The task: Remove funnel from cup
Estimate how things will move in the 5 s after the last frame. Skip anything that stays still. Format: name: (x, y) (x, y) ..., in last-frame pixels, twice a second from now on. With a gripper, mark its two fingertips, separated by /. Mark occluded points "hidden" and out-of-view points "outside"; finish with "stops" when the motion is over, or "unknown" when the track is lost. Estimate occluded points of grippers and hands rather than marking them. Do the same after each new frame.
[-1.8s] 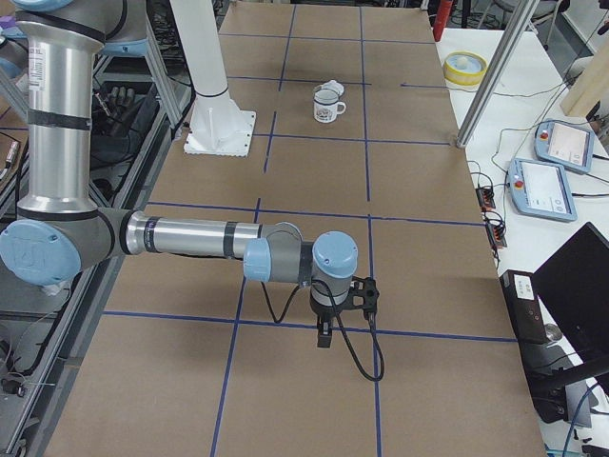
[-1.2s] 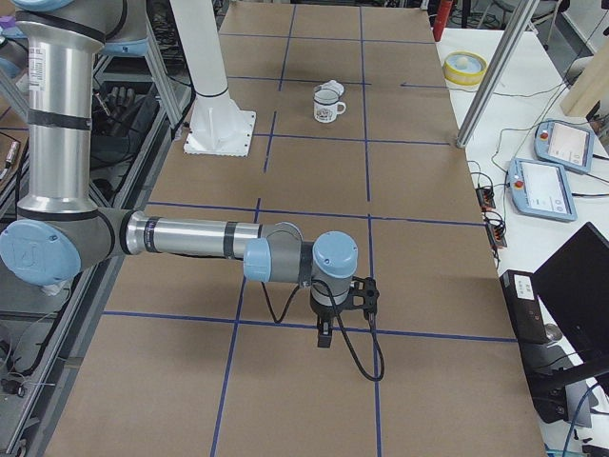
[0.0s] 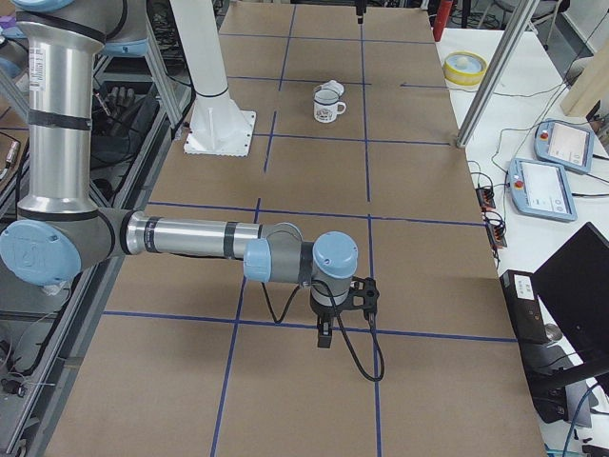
clear funnel: (325, 95) (325, 95) (325, 95) (325, 95) (325, 95) (325, 95) (325, 94) (325, 90) (338, 80) (351, 71) (364, 67)
robot's left gripper: (360, 18)/(357, 27) (353, 36)/(350, 46) (337, 63)/(336, 74) (327, 84)/(326, 95) (323, 98)/(323, 107) (324, 103)/(324, 108) (324, 105)/(324, 106) (321, 100)/(321, 101) (318, 81)/(318, 82) (342, 64)/(342, 64) (375, 68)/(376, 68)

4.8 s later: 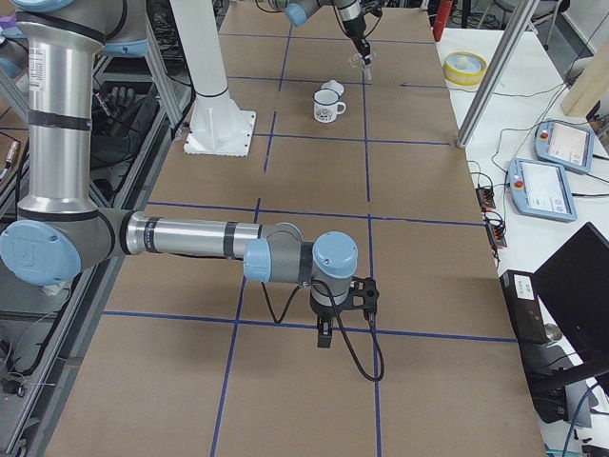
clear funnel: (361, 65) (373, 73) (385, 82) (386, 88) (386, 90) stops
robot's left gripper: (366, 67)/(366, 67) (389, 71)/(390, 71) (393, 80)/(394, 80) (390, 87)/(391, 87) (389, 90)/(390, 89) (384, 90)/(393, 88) (381, 82)/(393, 80) (362, 73)/(371, 75) (347, 72)/(351, 80) (340, 71)/(341, 81) (339, 74)/(339, 84)

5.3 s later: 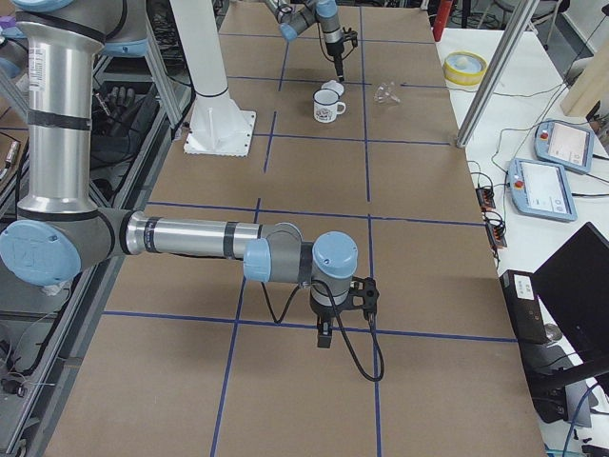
white lid with knob: (332, 89) (332, 89) (332, 89) (332, 89) (332, 89) (332, 89) (333, 88) (331, 78) (330, 75) (330, 81) (331, 88)
robot's left gripper: (338, 75)/(339, 84) (337, 78)/(338, 87) (331, 82)/(331, 90) (330, 84)/(330, 90) (330, 85)/(330, 90) (330, 85)/(330, 90) (330, 85)/(330, 89) (329, 77)/(329, 81) (327, 59)/(327, 63) (329, 70)/(331, 74) (330, 83)/(331, 87)

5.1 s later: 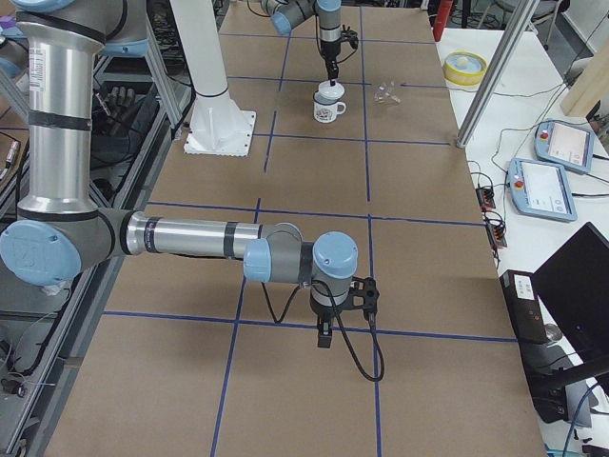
robot's left gripper: (329, 84)/(331, 88) (326, 85)/(328, 90) (325, 86)/(327, 90) (325, 87)/(326, 92) (324, 88)/(326, 93) (323, 83)/(327, 94) (323, 81)/(327, 93) (322, 76)/(326, 86) (325, 84)/(330, 93) (330, 94)/(335, 103) (332, 99)/(338, 109)

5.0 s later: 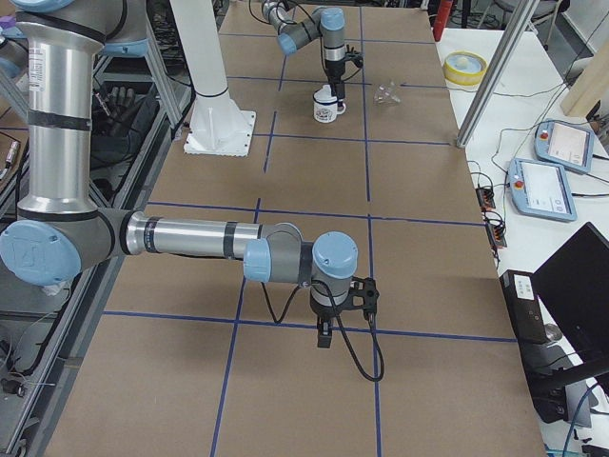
robot's left gripper: (332, 99)/(338, 109) (331, 101)/(336, 111) (328, 102)/(334, 112) (330, 90)/(335, 98) (342, 62)/(345, 70) (359, 36)/(359, 46) (364, 14)/(362, 23) outside/(353, 8) outside/(340, 0) outside/(334, 1) outside/(334, 1)

